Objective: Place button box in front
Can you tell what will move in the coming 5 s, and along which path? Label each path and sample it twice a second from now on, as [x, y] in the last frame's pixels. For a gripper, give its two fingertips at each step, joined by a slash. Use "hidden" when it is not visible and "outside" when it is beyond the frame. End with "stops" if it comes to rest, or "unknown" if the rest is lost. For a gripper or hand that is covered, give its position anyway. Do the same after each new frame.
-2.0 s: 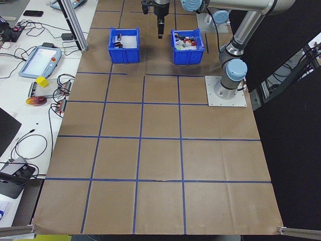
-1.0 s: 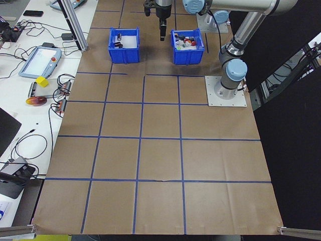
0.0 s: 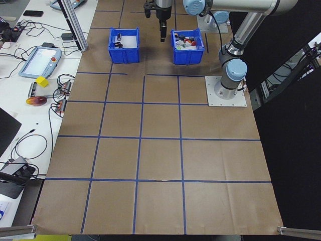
blue bin with white foam: [124, 45] [124, 45] [124, 45] [124, 45] [124, 45] [124, 45] [124, 45] [124, 45] [124, 45] [123, 41] [121, 37]
robot's left gripper: [162, 41]/[162, 31] [162, 42]/[161, 32] [165, 44]/[163, 34] [177, 45]/[167, 37] [190, 40]/[177, 37] [199, 34]/[185, 34] [202, 35]/[189, 36] [202, 38]/[189, 38] [202, 37]/[190, 37] [203, 39]/[192, 38] [204, 41]/[193, 41]
robot's right gripper: outside outside outside outside [145, 5]/[135, 1] [143, 18]/[131, 16] [145, 28]/[133, 28] [142, 35]/[130, 35] [141, 42]/[132, 42] [138, 43]/[137, 43] [137, 39]/[136, 39]

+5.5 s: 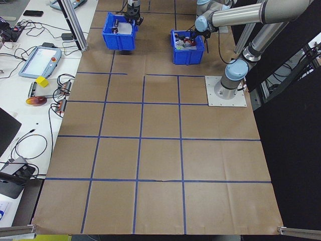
blue bin with buttons: [188, 47] [188, 47] [185, 46] [177, 45] [168, 43] [157, 42] [143, 41] [129, 41] [123, 41] [123, 42] [122, 44]
blue bin with white foam: [120, 32] [117, 21] [117, 13] [125, 8] [133, 4] [137, 2] hidden hidden hidden hidden [149, 1]
robot's left gripper: [203, 43]/[195, 43] [200, 45]/[196, 45] [198, 42]/[198, 42] [194, 39]/[194, 39] [179, 39]/[179, 39] [164, 36]/[164, 36] [149, 38]/[149, 38] [139, 37]/[139, 37] [138, 39]/[137, 39] [137, 41]/[136, 41] [140, 42]/[133, 41]
robot's right gripper: [133, 27]/[132, 27] [129, 16]/[128, 16] [130, 6]/[129, 6] outside outside outside outside outside outside stops

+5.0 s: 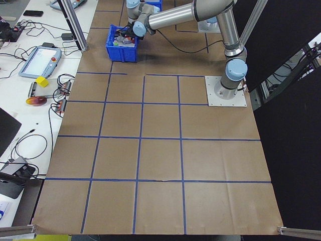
blue bin with white foam: [149, 1] [156, 2] [162, 5] [165, 11] [167, 17] [167, 22] [167, 27] [167, 33] [166, 39] [166, 42] [166, 42]
robot's left gripper: [139, 42]/[133, 41] [141, 39]/[129, 37] [142, 32]/[130, 27] [149, 30]/[140, 23] [151, 39]/[148, 30] [157, 40]/[158, 31] [158, 42]/[160, 33] [156, 42]/[158, 33] [156, 45]/[158, 36] stops
robot's right gripper: [160, 1]/[159, 1] [163, 1]/[162, 1] [172, 4]/[172, 4] [177, 8]/[176, 8] [180, 13]/[179, 13] [180, 17]/[179, 17] [179, 23]/[178, 23] [178, 32]/[177, 32] [182, 36]/[173, 34] [183, 36]/[172, 33] [183, 24]/[171, 21]

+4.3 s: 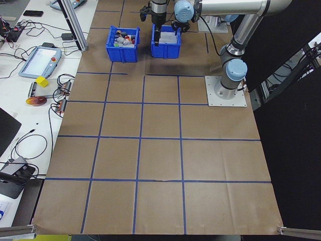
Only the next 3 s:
robot's right gripper: [183, 36]/[172, 34] [183, 32]/[172, 29] [179, 15]/[168, 10] [170, 2]/outside outside outside outside

